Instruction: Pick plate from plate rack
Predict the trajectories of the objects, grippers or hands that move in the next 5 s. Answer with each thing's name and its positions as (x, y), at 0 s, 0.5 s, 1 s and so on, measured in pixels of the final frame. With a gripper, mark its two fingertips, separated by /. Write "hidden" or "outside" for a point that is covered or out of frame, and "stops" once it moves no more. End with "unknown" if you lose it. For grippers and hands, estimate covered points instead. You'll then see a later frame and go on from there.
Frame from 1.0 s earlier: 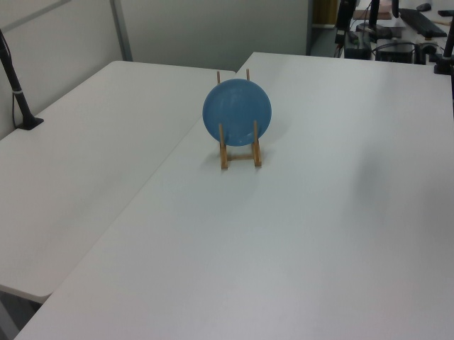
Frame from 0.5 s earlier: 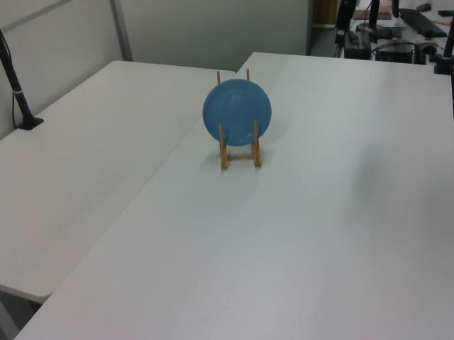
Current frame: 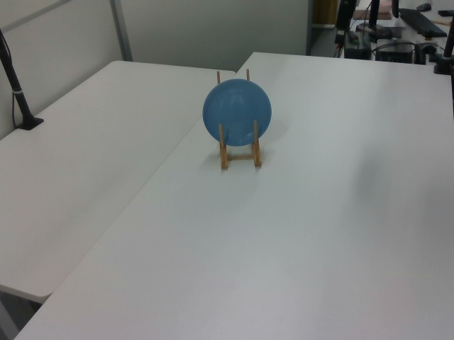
blue plate: (237, 113) (237, 113) (237, 113) (237, 113) (237, 113) (237, 113) (237, 113) (237, 113) (237, 112) (225, 106) (225, 101)
wooden plate rack: (238, 123) (238, 123) (238, 123) (238, 123) (238, 123) (238, 123) (238, 123) (238, 123) (238, 123) (226, 123) (227, 123)
gripper: (344, 31)/(339, 43) (344, 32)/(338, 44) (342, 32)/(340, 44) (322, 17)/(318, 31) (293, 28)/(282, 40) (266, 55)/(252, 67) (261, 67)/(246, 80) (256, 75)/(244, 86) (252, 79)/(245, 85) (250, 83)/(248, 85) (249, 78)/(248, 80)

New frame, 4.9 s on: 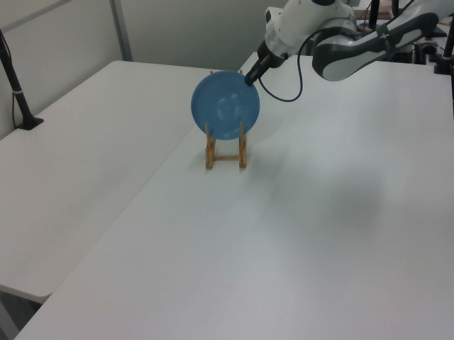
blue plate: (225, 105) (227, 86) (252, 88) (324, 94) (345, 106) (346, 125) (343, 138) stops
gripper: (250, 82)/(248, 84) (251, 62)/(250, 64) (271, 64)/(269, 64) (332, 66)/(332, 67) (350, 81)/(350, 81) (341, 101)/(341, 102) (339, 118)/(339, 119) (340, 117)/(341, 122) (337, 80)/(334, 91) (347, 50)/(334, 59) (349, 40)/(336, 49)

